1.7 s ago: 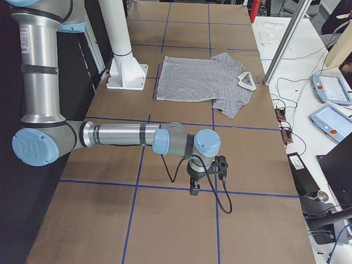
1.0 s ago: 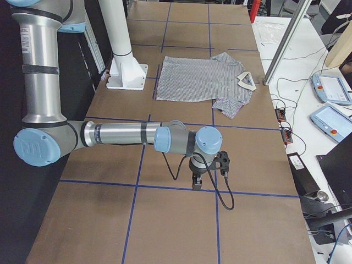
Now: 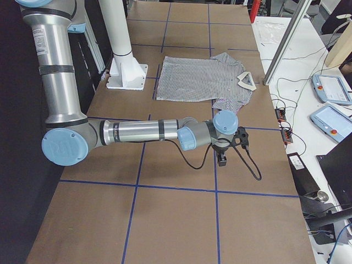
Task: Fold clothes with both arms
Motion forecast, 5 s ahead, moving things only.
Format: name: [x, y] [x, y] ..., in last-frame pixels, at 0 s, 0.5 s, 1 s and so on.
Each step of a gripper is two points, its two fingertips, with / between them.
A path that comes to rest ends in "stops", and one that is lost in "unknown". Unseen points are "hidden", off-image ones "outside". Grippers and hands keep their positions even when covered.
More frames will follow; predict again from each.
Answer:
robot's right gripper: [218, 140]/[222, 157] [228, 121]/[232, 135] [233, 110]/[235, 122] [229, 110]/[231, 122] [231, 109]/[233, 120] [231, 110]/[233, 121] [230, 111]/[232, 121] [230, 113]/[231, 121] [230, 114]/[231, 120] [231, 113]/[231, 113] [230, 95]/[230, 95]

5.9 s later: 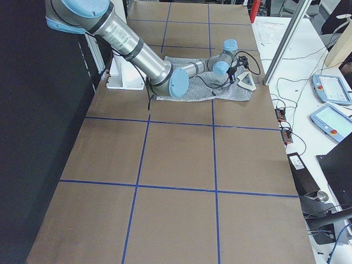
robot's left gripper: outside/[215, 0] outside outside outside/[223, 2] [229, 19]/[230, 23] [231, 39]/[233, 44] [224, 50]/[227, 55] [224, 51]/[226, 56] [224, 52]/[226, 57] [224, 53]/[226, 57] [225, 56]/[225, 56]
robot's right gripper: [232, 83]/[232, 83] [234, 81]/[234, 81] [233, 78]/[235, 82] [230, 72]/[231, 81] [224, 70]/[225, 80] stops

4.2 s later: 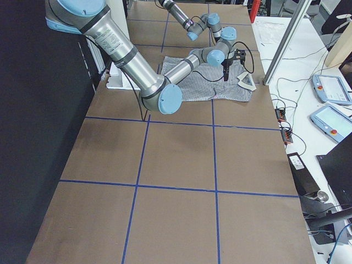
robot's left gripper: [224, 52]/[225, 57] [224, 54]/[226, 57] [226, 55]/[226, 56] [229, 55]/[229, 55] [230, 63]/[230, 63] [228, 66]/[229, 67] [227, 63]/[230, 67] [217, 54]/[219, 58] [207, 42]/[209, 46] [203, 40]/[204, 43] [203, 40]/[204, 43]
robot's right gripper: [225, 70]/[225, 81] [226, 71]/[226, 81] [226, 71]/[226, 82] [226, 71]/[226, 81] [227, 71]/[227, 82] [229, 76]/[229, 87] [228, 78]/[228, 89] [213, 81]/[212, 92] [182, 85]/[179, 96] [164, 90]/[160, 99] [161, 94]/[157, 103]

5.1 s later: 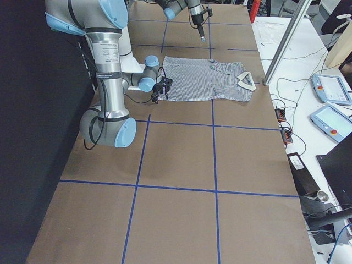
robot's left gripper: [203, 40]/[204, 43] [203, 40]/[204, 43] [203, 40]/[204, 43] [203, 40]/[204, 43] [190, 49]/[192, 52] [168, 55]/[172, 59] [165, 54]/[169, 59] [166, 54]/[169, 60] [166, 55]/[169, 61] stops
robot's right gripper: [161, 94]/[157, 103] [161, 93]/[157, 102] [160, 97]/[158, 101] [159, 98]/[159, 99] [162, 95]/[161, 95] [163, 93]/[163, 94] [164, 90]/[164, 91] stops

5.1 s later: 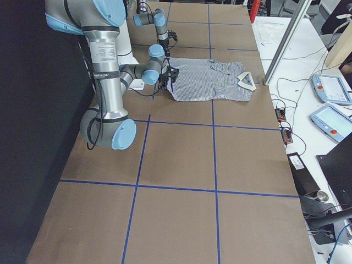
striped polo shirt: [207, 80] [207, 79] [206, 78] [204, 78] [195, 77] [192, 77] [197, 77] [201, 77] [203, 78] stops
robot's left gripper: [167, 57]/[169, 60] [167, 58]/[168, 59] [167, 56]/[167, 56] [158, 49]/[158, 49] [147, 41]/[147, 42] [159, 39]/[159, 39] [177, 39]/[177, 40] [191, 42]/[191, 42] [202, 47]/[202, 47] [210, 49]/[210, 50] [212, 50]/[212, 50]
robot's right gripper: [166, 89]/[166, 89] [166, 89]/[166, 89] [166, 88]/[166, 88] [156, 85]/[156, 85] [146, 81]/[146, 82] [165, 77]/[165, 78] [189, 78]/[189, 78] [204, 83]/[204, 83] [214, 88]/[214, 88] [221, 91]/[220, 91] [225, 92]/[225, 92]

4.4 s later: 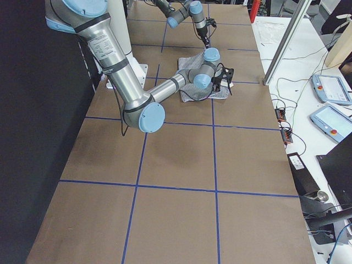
robot's left gripper: [208, 49]/[209, 49] [212, 50]/[212, 50] [213, 51]/[213, 51] [213, 50]/[214, 52] [211, 47]/[215, 53] [210, 48]/[213, 53] stops
robot's right gripper: [219, 90]/[219, 91] [224, 91]/[224, 91] [226, 92]/[226, 92] [226, 91]/[225, 95] [225, 85]/[222, 96] [205, 88]/[202, 100] [193, 90]/[189, 101] [189, 93]/[186, 103] [188, 96]/[187, 100] [187, 98]/[187, 98] [176, 95]/[176, 95]

